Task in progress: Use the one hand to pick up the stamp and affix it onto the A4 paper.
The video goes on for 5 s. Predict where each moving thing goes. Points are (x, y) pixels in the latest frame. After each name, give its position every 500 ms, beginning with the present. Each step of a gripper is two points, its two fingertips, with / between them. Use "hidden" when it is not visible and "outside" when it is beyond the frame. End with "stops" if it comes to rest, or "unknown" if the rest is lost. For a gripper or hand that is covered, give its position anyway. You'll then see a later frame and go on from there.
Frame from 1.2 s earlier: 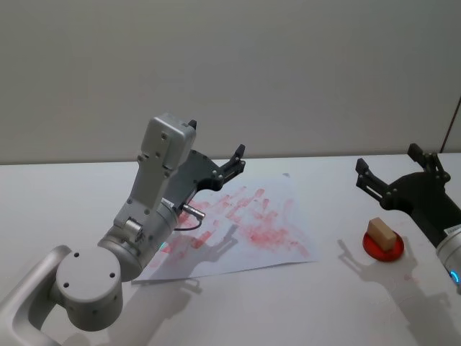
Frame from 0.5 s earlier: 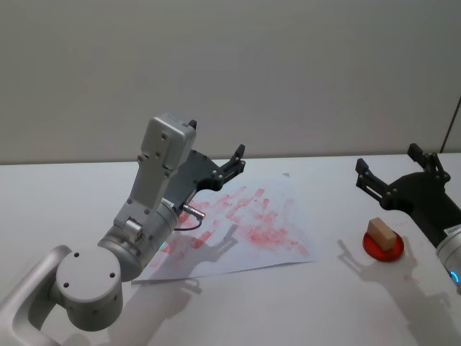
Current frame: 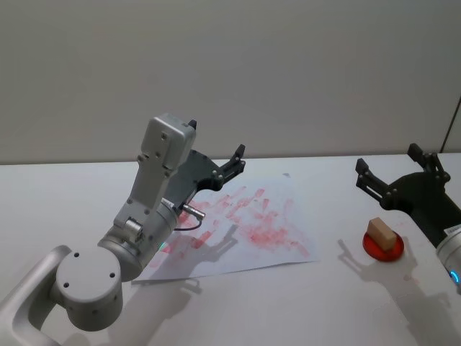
wooden block stamp: (382, 234) (382, 234) (382, 234) (382, 234) (382, 234) (382, 234) (382, 234) (378, 235) (373, 235) (362, 217) (333, 195)
robot's right gripper: (360, 165)/(408, 150) (359, 165)/(408, 150) (354, 178)/(402, 164) (364, 216)/(412, 207) (371, 232)/(418, 222) (363, 237)/(406, 225) (351, 241)/(392, 229) (354, 239)/(378, 232) (361, 238)/(370, 235) (354, 224)/(363, 220) (322, 195)/(330, 190)

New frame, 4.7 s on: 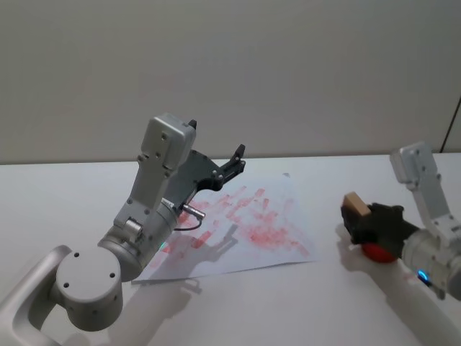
wooden block stamp: (356, 208) (318, 187) (286, 195) (272, 215) (267, 220) (276, 199) (314, 203) (358, 214) (383, 223) (381, 229) (380, 232)
robot's right gripper: (344, 210)/(353, 206) (305, 191)/(313, 186) (274, 202)/(281, 197) (261, 227)/(267, 222) (258, 230)/(264, 225) (267, 204)/(273, 199) (299, 183)/(307, 178) (350, 207)/(359, 204) (377, 230)/(387, 228) (378, 230)/(387, 227) (366, 231)/(392, 223)

